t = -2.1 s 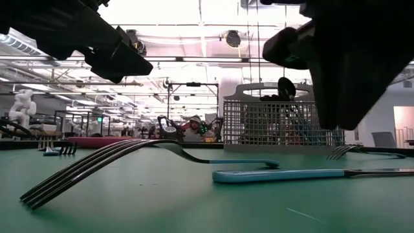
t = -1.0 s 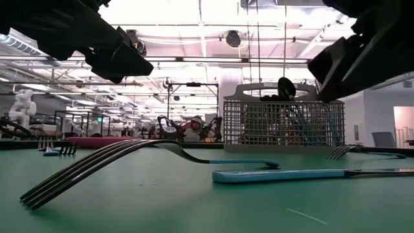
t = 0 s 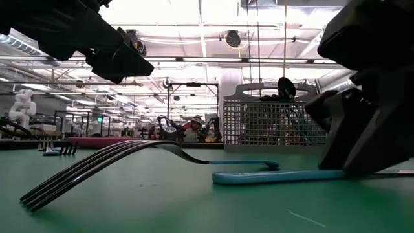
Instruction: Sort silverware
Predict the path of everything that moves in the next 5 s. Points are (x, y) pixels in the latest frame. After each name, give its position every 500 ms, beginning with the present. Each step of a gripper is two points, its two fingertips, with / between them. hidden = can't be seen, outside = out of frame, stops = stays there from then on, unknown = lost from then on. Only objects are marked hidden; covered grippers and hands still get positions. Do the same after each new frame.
blue-handled knife: (327, 175) (324, 176) (330, 176) (340, 177) (340, 178) (340, 178) (346, 178) (353, 177) stops
robot's left gripper: (150, 69)/(119, 43) (149, 71)/(118, 46) (150, 71)/(119, 45) (153, 68)/(124, 42) (158, 60)/(131, 32) (184, 57)/(163, 28) (189, 67)/(172, 44) (196, 58)/(180, 31) (203, 48)/(188, 18) (210, 31)/outside (267, 93)/(265, 83)
robot's right gripper: (346, 174)/(325, 172) (342, 185)/(336, 184) (352, 160)/(352, 160) (361, 141)/(356, 142) (371, 154)/(347, 156) (380, 184)/(359, 182) (375, 200)/(373, 200) (371, 145)/(371, 145) (386, 139)/(377, 140) (395, 126)/(362, 132) (413, 107)/(381, 115)

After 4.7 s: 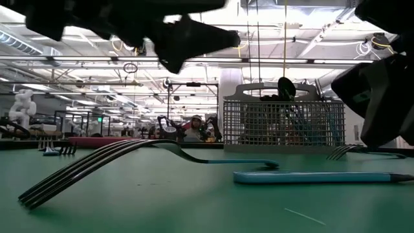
blue-handled knife: (353, 177) (353, 177) (353, 177) (341, 177) (340, 177) (340, 177) (340, 177) (340, 177) (339, 178) (342, 179) (343, 179)
robot's left gripper: (234, 38)/outside (277, 75)/(277, 74) (284, 161)/(284, 161) (254, 160)/(254, 160) (226, 152)/(226, 152) (216, 161)/(216, 161) (218, 159)/(218, 159) (228, 149)/(228, 149) (225, 166)/(225, 166) (222, 189)/(222, 189) (217, 207)/(217, 207)
robot's right gripper: (404, 140)/(370, 143) outside/(395, 102) outside/(410, 117) outside/(410, 118) outside/(408, 119) outside/(406, 118) outside/(404, 118) outside/(404, 118) outside/(404, 118) outside outside/(400, 154)

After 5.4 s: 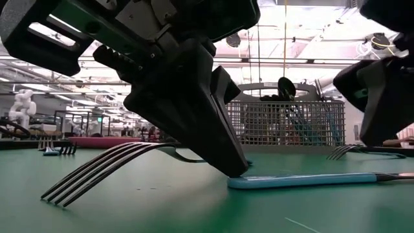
blue-handled knife: (343, 179) (350, 180) (354, 180) (353, 180) (353, 179) (353, 179) (353, 180) (353, 181) (355, 181) (357, 180) (361, 178)
robot's left gripper: (212, 212)/(212, 212) (228, 179)/(228, 179) (230, 167)/(230, 167) (239, 121)/(239, 121) (225, 141)/(225, 141) (228, 149)/(228, 149) (234, 157)/(234, 157) (232, 163)/(232, 163) (229, 194)/(229, 194) (225, 204)/(225, 204) (219, 227)/(219, 227)
robot's right gripper: outside/(372, 145) (412, 166)/(363, 163) (412, 166)/(363, 163) (412, 166)/(363, 163) (410, 166)/(362, 162) (405, 165)/(359, 162) (405, 166)/(359, 162) (406, 167)/(360, 163) outside/(365, 149) outside/(372, 177) outside/(403, 224)

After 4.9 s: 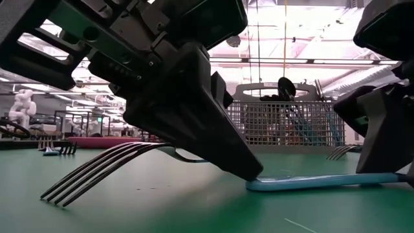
blue-handled knife: (359, 179) (370, 175) (382, 171) (334, 111) (293, 98) (270, 95) (260, 95) (253, 84) (250, 67) (246, 49) (222, 21)
blue-handled fork: (143, 159) (130, 157) (118, 155) stops
robot's left gripper: (220, 225)/(220, 225) (219, 227)/(219, 227) (235, 159)/(232, 161) (243, 66)/(235, 61) (237, 44)/(231, 1) (238, 78)/(243, 39) (238, 95)/(244, 57) (238, 103)/(244, 66) (241, 98)/(242, 95) (246, 83)/(247, 81) (217, 32)/(217, 31)
robot's right gripper: outside/(385, 213) outside outside (346, 98)/(346, 98) (295, 108)/(295, 108) (267, 90)/(267, 90) (259, 96)/(259, 96) (251, 95)/(251, 95) (250, 94)/(250, 93) (266, 27)/(256, 25) (304, 3)/(295, 9)

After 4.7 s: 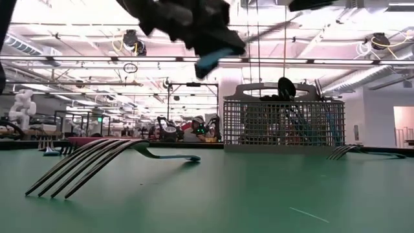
blue-handled knife: (245, 42) (207, 8) (219, 13) (228, 17) (234, 18) (251, 23) (297, 50) (315, 75) (322, 98) (328, 113) (329, 113)
robot's left gripper: (242, 50)/(243, 48) (212, 15)/(212, 14) (231, 25)/(231, 24) (231, 25)/(231, 24) (232, 30)/(232, 29) (221, 73)/(224, 67) (213, 72)/(216, 66) (213, 70)/(216, 64) stops
robot's right gripper: (301, 5)/(289, 10) outside/(277, 5) outside/(236, 12) (210, 6)/(214, 20) (214, 19)/(214, 19) (237, 25)/(237, 25) (294, 53)/(294, 53) (310, 79)/(310, 79) (312, 96)/(312, 96) (313, 105)/(319, 105) (284, 67)/(291, 69)

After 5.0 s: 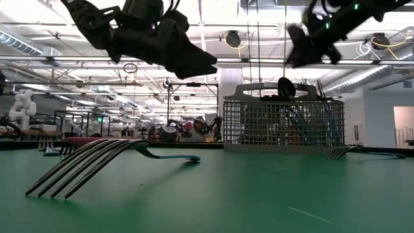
robot's left gripper: (216, 70)/(215, 61) (178, 52)/(164, 37) (5, 114)/outside outside outside outside outside outside outside outside outside
robot's right gripper: (284, 67)/(291, 69) (249, 31)/(251, 40) outside/(212, 6) outside outside outside outside outside outside outside outside

